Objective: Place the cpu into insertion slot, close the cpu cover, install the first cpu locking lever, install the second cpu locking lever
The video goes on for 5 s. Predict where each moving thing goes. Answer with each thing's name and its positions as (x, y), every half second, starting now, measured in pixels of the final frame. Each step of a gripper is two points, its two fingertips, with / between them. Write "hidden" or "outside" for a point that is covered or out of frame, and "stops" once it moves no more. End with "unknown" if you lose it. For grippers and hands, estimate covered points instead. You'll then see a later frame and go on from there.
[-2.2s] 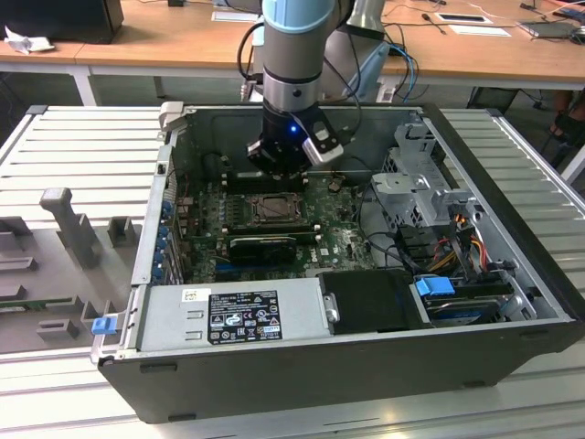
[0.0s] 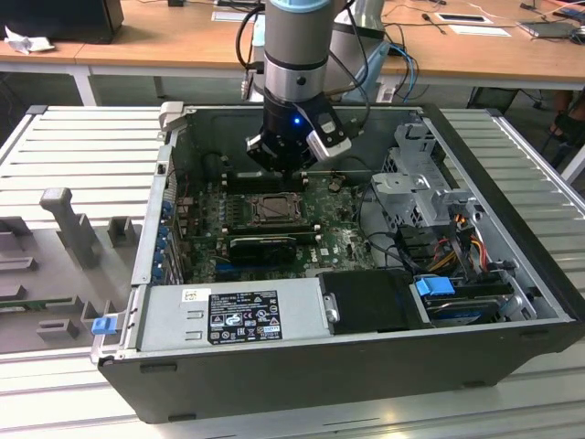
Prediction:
gripper: (286, 187)/(285, 187) (286, 190)/(286, 190) (287, 193)/(286, 193) (287, 197)/(287, 198) (286, 204)/(285, 204) (286, 209)/(286, 209) (285, 213)/(285, 213) (273, 216)/(272, 216) (265, 218)/(265, 218) (261, 222)/(261, 222) (259, 223)/(259, 223)

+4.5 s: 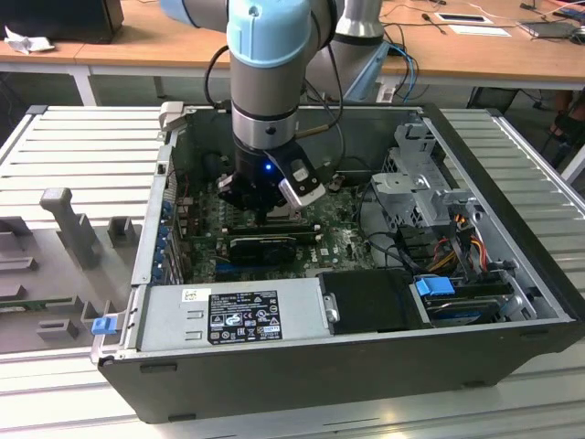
gripper: (261, 222)/(261, 222) (259, 223)/(259, 223) (259, 222)/(258, 222) (256, 223)/(256, 223) (252, 223)/(252, 223) (251, 224)/(251, 224) (251, 223)/(251, 223) (251, 222)/(251, 222) (251, 221)/(251, 221) (251, 214)/(251, 214) (251, 204)/(250, 204)

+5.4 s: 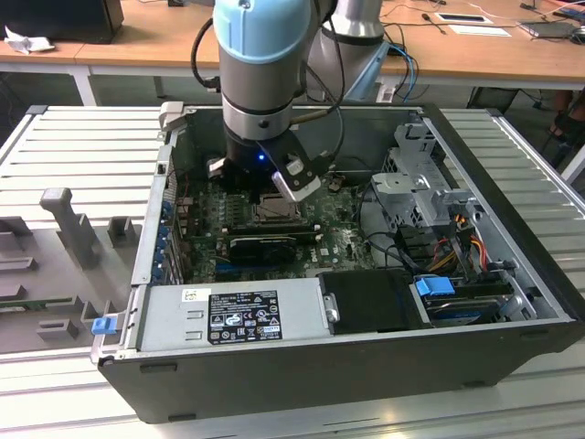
gripper: (253, 201)/(252, 201) (269, 200)/(269, 200) (272, 210)/(272, 210) (259, 214)/(259, 214) (258, 219)/(258, 219) (255, 221)/(255, 221) (253, 226)/(253, 226) stops

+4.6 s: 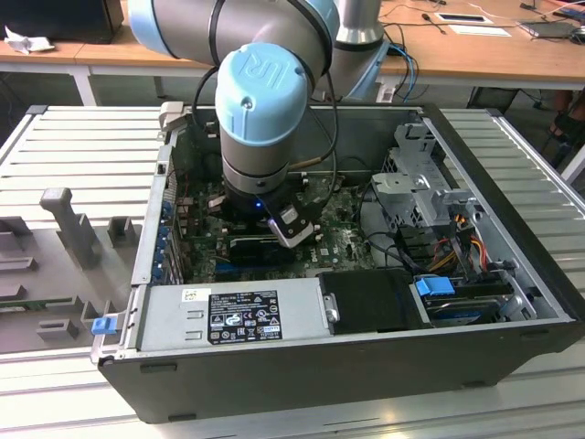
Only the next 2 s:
gripper: (251, 226)/(251, 226) (251, 226)/(251, 226) (251, 219)/(250, 219) (251, 213)/(250, 213) (251, 210)/(250, 210)

